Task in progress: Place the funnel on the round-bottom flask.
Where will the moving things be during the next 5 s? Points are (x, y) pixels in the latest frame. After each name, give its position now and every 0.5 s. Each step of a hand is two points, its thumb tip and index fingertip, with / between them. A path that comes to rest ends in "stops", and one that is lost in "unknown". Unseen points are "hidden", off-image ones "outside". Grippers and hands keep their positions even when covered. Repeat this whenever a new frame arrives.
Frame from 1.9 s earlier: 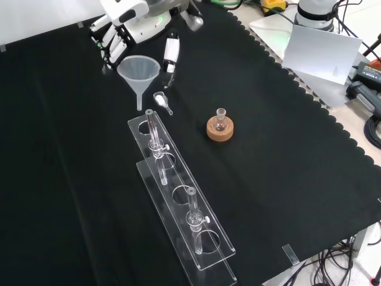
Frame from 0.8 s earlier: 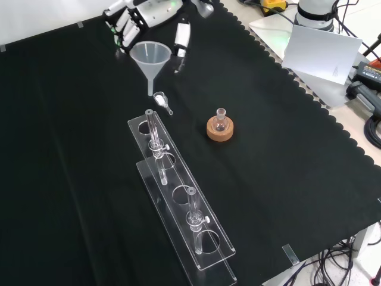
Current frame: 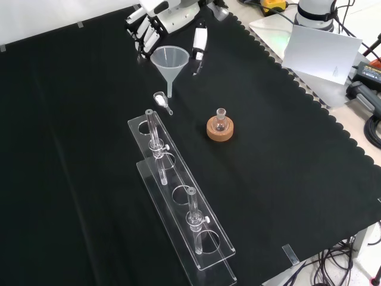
translucent plastic funnel: (170, 63) (181, 68) (198, 73) (206, 74) (212, 80) (215, 82) (217, 81) (219, 81) (221, 82) stops
white five-fingered robot hand: (196, 73)/(142, 61) (206, 77)/(155, 65) (221, 81)/(173, 72) (229, 82)/(182, 75) (235, 87)/(188, 81) (237, 90)/(191, 83) (240, 88)/(193, 82) (243, 90)/(196, 83) (245, 91)/(197, 85) stops

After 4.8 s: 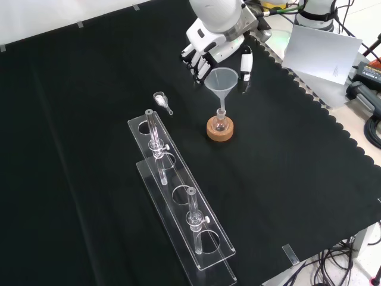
translucent plastic funnel: (221, 82) (219, 86) (218, 89) (218, 92) (219, 95) (222, 98) (223, 99) (224, 98) (222, 98) stops
white five-fingered robot hand: (244, 92)/(198, 86) (241, 94)/(196, 89) (240, 97)/(195, 92) (240, 100)/(195, 95) (241, 104)/(197, 98) (244, 108)/(200, 102) (245, 108)/(201, 102) (245, 107)/(202, 101) (244, 107)/(200, 101) (244, 107)/(198, 102) (246, 104)/(195, 99)

